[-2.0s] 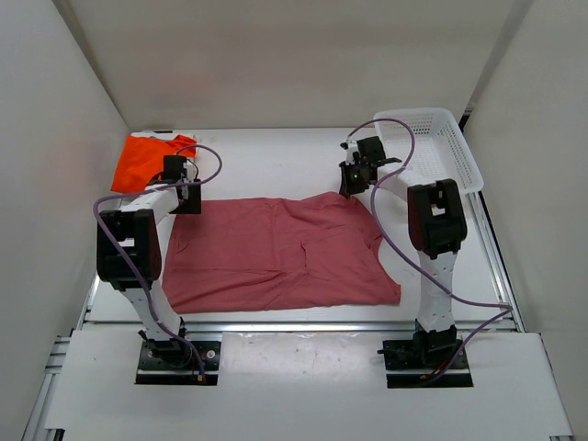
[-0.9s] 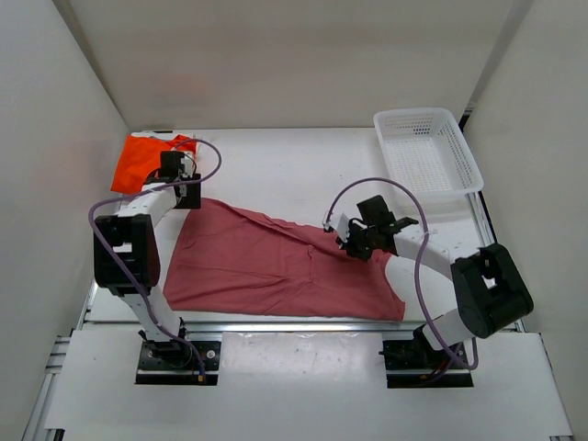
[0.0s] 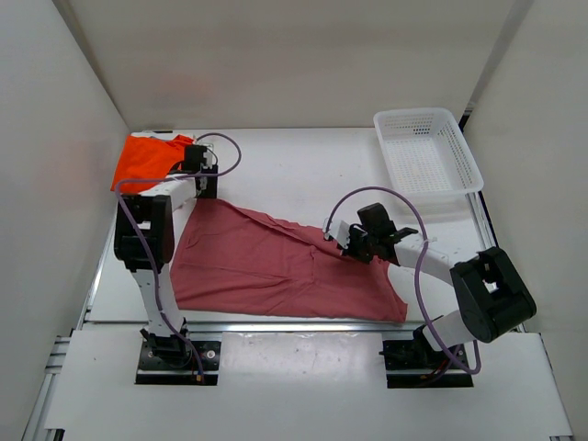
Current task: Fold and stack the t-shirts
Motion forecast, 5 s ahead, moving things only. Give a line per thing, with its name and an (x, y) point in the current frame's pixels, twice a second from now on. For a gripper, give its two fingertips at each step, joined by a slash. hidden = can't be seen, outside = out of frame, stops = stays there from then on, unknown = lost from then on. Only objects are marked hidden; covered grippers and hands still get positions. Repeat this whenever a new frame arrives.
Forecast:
dusty red t-shirt: (278, 268) (280, 270) (281, 271) (283, 275) (281, 278) (279, 280) (279, 282) (279, 281) (280, 280) (281, 279) (279, 267)
robot's left gripper: (194, 193)/(210, 194) (203, 201)/(203, 201) (194, 225)/(194, 225) (184, 250)/(184, 250) (181, 256)/(181, 256) (176, 259)/(176, 259) (178, 258)/(178, 258) (179, 258)/(179, 258) (180, 262)/(180, 262) (178, 260)/(178, 260) (178, 204)/(178, 204)
robot's right gripper: (351, 252)/(351, 252) (354, 251)/(357, 244) (354, 217)/(361, 211) (344, 232)/(351, 227) (343, 252)/(343, 252) (345, 274)/(345, 272) (346, 266)/(349, 257) (343, 254)/(348, 248) (345, 265)/(352, 258) (349, 262)/(349, 262) (351, 184)/(351, 184)

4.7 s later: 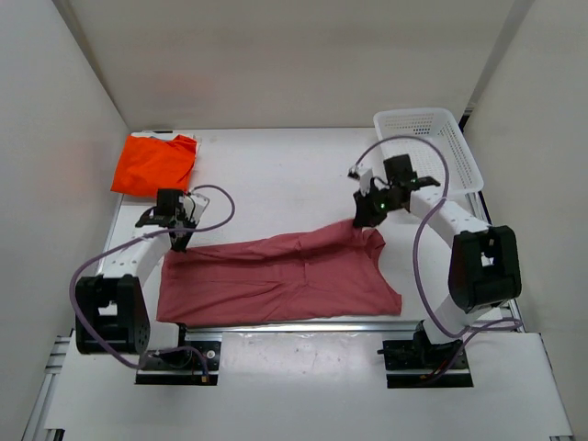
dusty red t-shirt: (281, 278) (278, 260) (278, 279) (278, 282) (278, 281) (277, 276) (276, 270) (275, 261) (271, 244) (269, 238) (269, 238)
robot's left gripper: (178, 244)/(178, 244) (178, 209)/(178, 209) (177, 254)/(177, 254) (175, 263)/(180, 269) (150, 266)/(161, 276) (155, 244)/(167, 252) (156, 247)/(167, 254) (132, 265)/(146, 269) (136, 258)/(151, 262) (131, 247)/(150, 250) (153, 249)/(172, 251)
robot's right gripper: (353, 225)/(353, 225) (352, 199)/(352, 199) (357, 256)/(357, 256) (356, 281)/(357, 280) (360, 262)/(362, 258) (365, 265)/(368, 262) (370, 256)/(370, 256) (343, 187)/(343, 187) (305, 126)/(322, 115) (288, 122)/(306, 109) (254, 190)/(265, 163)

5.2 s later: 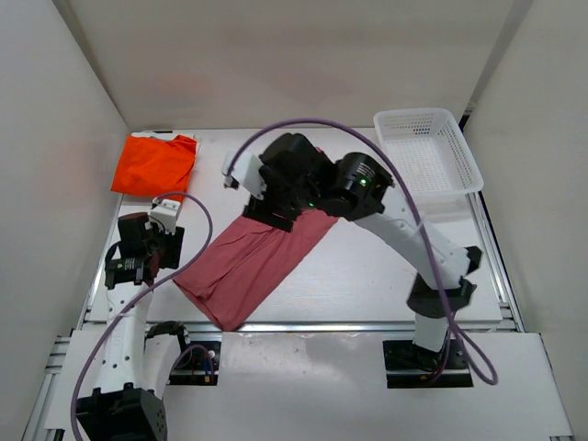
dusty red t-shirt: (269, 238) (269, 238) (269, 238) (269, 238) (270, 234) (277, 222) (281, 217) stops
robot's left gripper: (159, 248)/(178, 252) (169, 215)/(186, 223) (148, 226)/(166, 233) (139, 236)/(158, 242) (135, 237)/(154, 242) (131, 244)/(150, 249) (145, 234)/(163, 242) (188, 235)/(201, 248) (203, 248)/(216, 259) (183, 249)/(200, 255) (180, 257)/(197, 262)
robot's right gripper: (269, 216)/(277, 187) (360, 219)/(375, 190) (347, 200)/(360, 191) (353, 198)/(365, 196) (347, 198)/(347, 198) (327, 148)/(327, 148) (318, 143)/(341, 142) (318, 175)/(341, 169) (298, 260)/(309, 238) (290, 297)/(291, 275) (287, 306)/(287, 287)

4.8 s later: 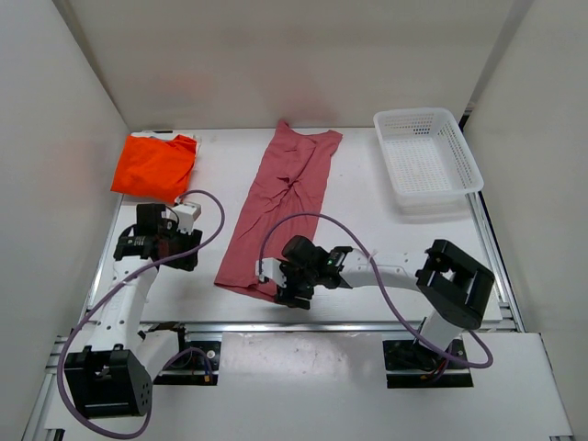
dusty red t-shirt: (281, 217) (287, 218) (291, 219) (293, 219) (293, 219) (294, 206) (295, 197) (296, 193) (295, 191) stops
robot's left gripper: (180, 257)/(197, 262) (184, 256)/(200, 263) (236, 276)/(237, 293) (248, 301)/(241, 316) (253, 296)/(251, 299) (265, 259)/(265, 259) (268, 214)/(268, 214) (266, 199)/(266, 199) (265, 192)/(265, 192) (239, 179)/(249, 187) (258, 219)/(261, 235)
robot's right gripper: (289, 306)/(289, 284) (289, 292)/(289, 292) (316, 297)/(316, 297) (318, 296)/(318, 296) (318, 295)/(318, 295) (315, 271)/(315, 271) (321, 221)/(321, 221) (322, 206)/(322, 206) (323, 200)/(332, 192) (327, 194)/(333, 189) (304, 235)/(310, 223)

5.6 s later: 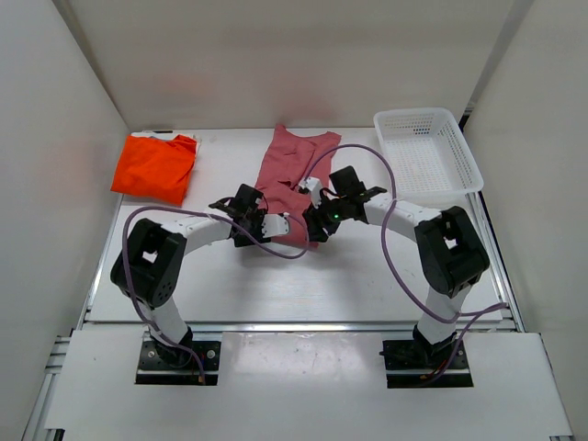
dusty red t-shirt: (291, 189) (290, 188) (289, 189) (287, 202) (287, 229) (292, 244) (292, 235) (295, 222) (299, 213) (291, 206) (289, 204)
robot's left gripper: (246, 227)/(248, 240) (246, 233)/(246, 233) (246, 239)/(246, 239) (247, 256)/(247, 256) (237, 285)/(237, 285) (250, 240)/(250, 240) (264, 201)/(264, 201) (270, 189)/(270, 189) (271, 178)/(271, 178) (243, 173)/(254, 178) (262, 168)/(266, 170)
robot's right gripper: (307, 239)/(313, 229) (305, 243)/(312, 232) (309, 242)/(311, 239) (316, 252)/(316, 252) (317, 275)/(317, 275) (328, 271)/(328, 271) (332, 230)/(332, 230) (333, 198)/(333, 198) (343, 174)/(349, 172) (332, 178)/(332, 178) (326, 188)/(326, 188)

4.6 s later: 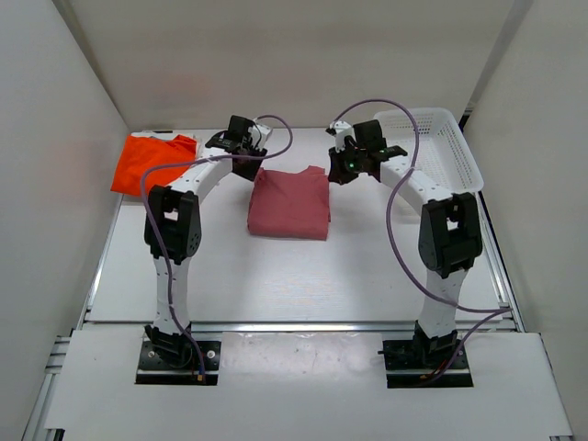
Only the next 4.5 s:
dusty red t-shirt: (289, 204) (289, 204) (289, 204) (289, 204) (289, 204) (291, 204) (291, 206) (262, 200) (223, 187) (185, 172)
robot's left gripper: (244, 172)/(254, 177) (257, 170)/(262, 172) (239, 169)/(248, 173) (247, 200)/(269, 206) (246, 207)/(267, 209) (258, 205)/(276, 203) (277, 209)/(277, 209) (243, 200)/(244, 200) (203, 173)/(204, 174) (163, 151)/(164, 151)
robot's right gripper: (329, 179)/(329, 179) (325, 187)/(325, 187) (327, 178)/(327, 178) (332, 181)/(332, 181) (327, 200)/(327, 200) (326, 207)/(327, 207) (321, 207)/(321, 207) (334, 178)/(334, 178) (327, 183)/(328, 183) (330, 187)/(330, 187)

